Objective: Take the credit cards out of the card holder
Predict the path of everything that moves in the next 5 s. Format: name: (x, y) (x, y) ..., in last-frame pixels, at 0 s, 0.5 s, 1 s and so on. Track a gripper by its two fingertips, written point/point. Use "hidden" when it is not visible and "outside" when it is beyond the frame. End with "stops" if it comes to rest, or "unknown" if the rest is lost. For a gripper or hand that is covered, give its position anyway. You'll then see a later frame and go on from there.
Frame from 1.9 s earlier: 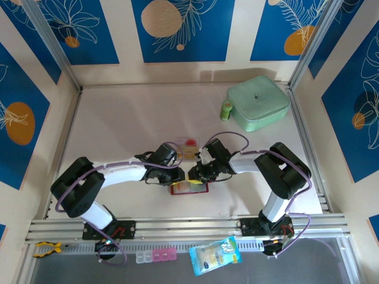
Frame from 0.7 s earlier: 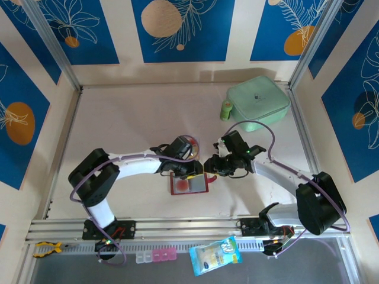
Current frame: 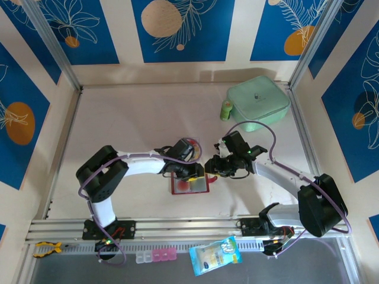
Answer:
robot's left gripper: (197, 178)/(203, 176) (184, 177)/(190, 175) (176, 182)/(177, 181) (175, 182)/(176, 181) (175, 182)/(176, 182) (175, 182)/(175, 182) (175, 182)/(175, 182) (175, 182)/(175, 182) (175, 182)/(176, 182) (178, 180)/(179, 180) (178, 182)/(178, 182)
robot's right gripper: (206, 171)/(211, 172) (203, 173)/(207, 175) (192, 178)/(196, 178) (187, 180)/(191, 180) (187, 180)/(190, 181) (186, 181)/(189, 181) (184, 181)/(188, 181) (186, 181)/(190, 181) (188, 181)/(192, 181) (189, 177)/(193, 178) (189, 177)/(192, 178)

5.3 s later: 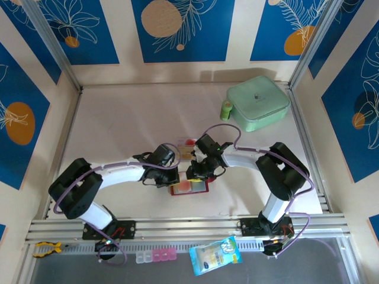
first red and white card: (184, 183) (184, 183) (184, 183) (184, 183) (184, 183) (186, 182) (191, 181) stops
robot's right gripper: (189, 179)/(192, 180) (189, 180)/(192, 180) (189, 180)/(192, 181) (188, 180)/(192, 181) (188, 181)/(190, 181) (190, 179)/(190, 179) (197, 178)/(197, 178) (199, 176)/(199, 177) (199, 178)/(199, 178) (197, 179)/(198, 179) (196, 179)/(196, 179)

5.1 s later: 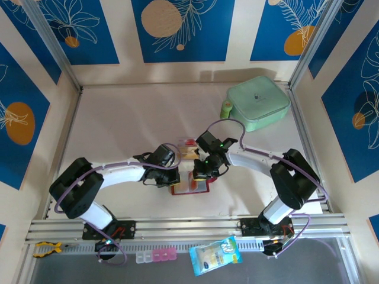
first red and white card: (192, 182) (193, 175) (194, 161) (192, 144) (190, 139) (187, 142) stops
robot's left gripper: (178, 182)/(179, 182) (176, 182)/(176, 182) (171, 181)/(172, 181) (165, 182)/(166, 182) (162, 183)/(163, 182) (162, 183)/(163, 183) (171, 181)/(172, 180) (173, 183)/(174, 182) stops
robot's right gripper: (196, 179)/(196, 179) (197, 173)/(197, 173) (198, 161)/(198, 161) (197, 142)/(197, 142) (193, 136)/(193, 136) (194, 137)/(195, 134) (194, 143)/(196, 140) (194, 160)/(195, 160) (191, 168)/(191, 168) (186, 173)/(189, 174) (180, 180)/(185, 180)

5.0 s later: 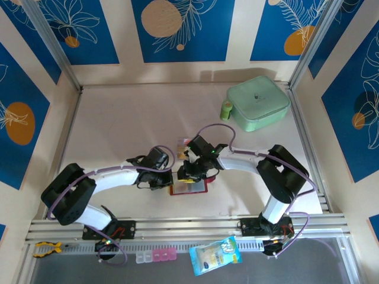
robot's left gripper: (171, 184)/(171, 184) (171, 184)/(171, 184) (171, 184)/(171, 184) (171, 184)/(171, 184) (171, 183)/(173, 182) (177, 181)/(180, 180) (181, 181)/(184, 180) (186, 177)/(189, 176) (193, 176)/(200, 174) (196, 177)/(202, 175) (186, 178)/(191, 176)
robot's right gripper: (180, 180)/(185, 180) (176, 183)/(181, 183) (180, 183)/(185, 184) (186, 181)/(189, 182) (190, 181)/(192, 182) (191, 181)/(193, 182) (190, 181)/(193, 182) (192, 174)/(196, 175) (203, 167)/(208, 169) (207, 169)/(212, 171) (202, 175)/(205, 176)

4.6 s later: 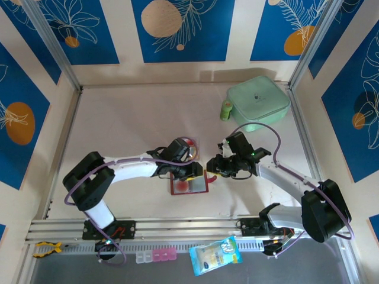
robot's left gripper: (195, 177)/(202, 175) (183, 178)/(187, 177) (175, 183)/(176, 183) stops
robot's right gripper: (208, 170)/(212, 172) (199, 178)/(202, 179) (189, 182)/(191, 183) (192, 184)/(194, 184) (190, 182)/(192, 182) (187, 178)/(190, 179) (184, 178)/(187, 178) (182, 179)/(185, 180) (185, 180)/(188, 181) (187, 180)/(190, 181) (190, 179)/(193, 180)

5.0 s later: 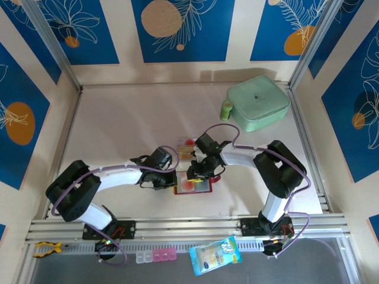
second red and white card: (187, 182) (187, 182) (187, 182) (187, 183) (187, 183) (187, 183) (187, 183) (187, 183) (187, 183) (191, 181) (196, 180)
robot's right gripper: (190, 179)/(193, 180) (190, 175)/(193, 176) (192, 177)/(195, 178) (191, 179)/(194, 179) (191, 177)/(194, 178) (191, 177)/(195, 178) (192, 180)/(195, 181) (191, 180)/(194, 181) (191, 181)/(192, 181) (196, 179)/(197, 179) (201, 176)/(201, 176)

